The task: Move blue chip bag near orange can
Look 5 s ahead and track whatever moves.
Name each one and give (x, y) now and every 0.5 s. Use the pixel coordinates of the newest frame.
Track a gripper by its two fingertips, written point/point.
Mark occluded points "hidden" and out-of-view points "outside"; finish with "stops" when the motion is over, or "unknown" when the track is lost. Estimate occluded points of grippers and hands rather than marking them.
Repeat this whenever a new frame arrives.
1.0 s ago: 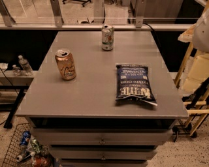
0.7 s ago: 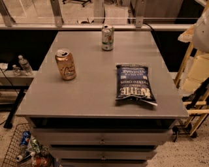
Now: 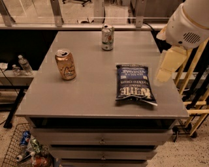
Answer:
blue chip bag: (135, 84) (135, 84) (135, 84) (135, 84) (135, 84) (135, 84) (135, 84) (134, 84) (133, 83) (129, 76) (125, 70)
robot gripper: (158, 83)/(157, 37) (145, 79)/(149, 37) (133, 74)/(140, 37) (123, 72)/(133, 38) (118, 75)/(129, 44) (113, 80)/(124, 50) (111, 83)/(122, 53) (113, 83)/(121, 62) (116, 81)/(118, 71) (114, 71)/(116, 64) (112, 61)/(113, 57)

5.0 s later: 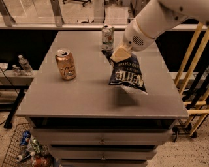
blue chip bag: (125, 70) (125, 69) (120, 68) (111, 68) (103, 69) (96, 71) (93, 73) (92, 75) (91, 75) (89, 80) (88, 81)
robot gripper: (112, 61)/(113, 57) (110, 61)/(112, 56) (104, 60)/(106, 56) (96, 61)/(97, 56) (87, 64)/(87, 58) (79, 67)/(79, 61) (77, 69)/(76, 63) (76, 71)/(75, 65) (75, 72)/(74, 66) (78, 77)/(73, 60) (85, 89)/(69, 46)

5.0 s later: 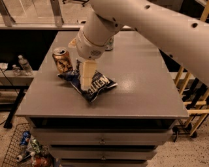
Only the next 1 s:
robot gripper: (85, 89)/(69, 46) (91, 88)/(75, 45) (105, 84)/(89, 44)

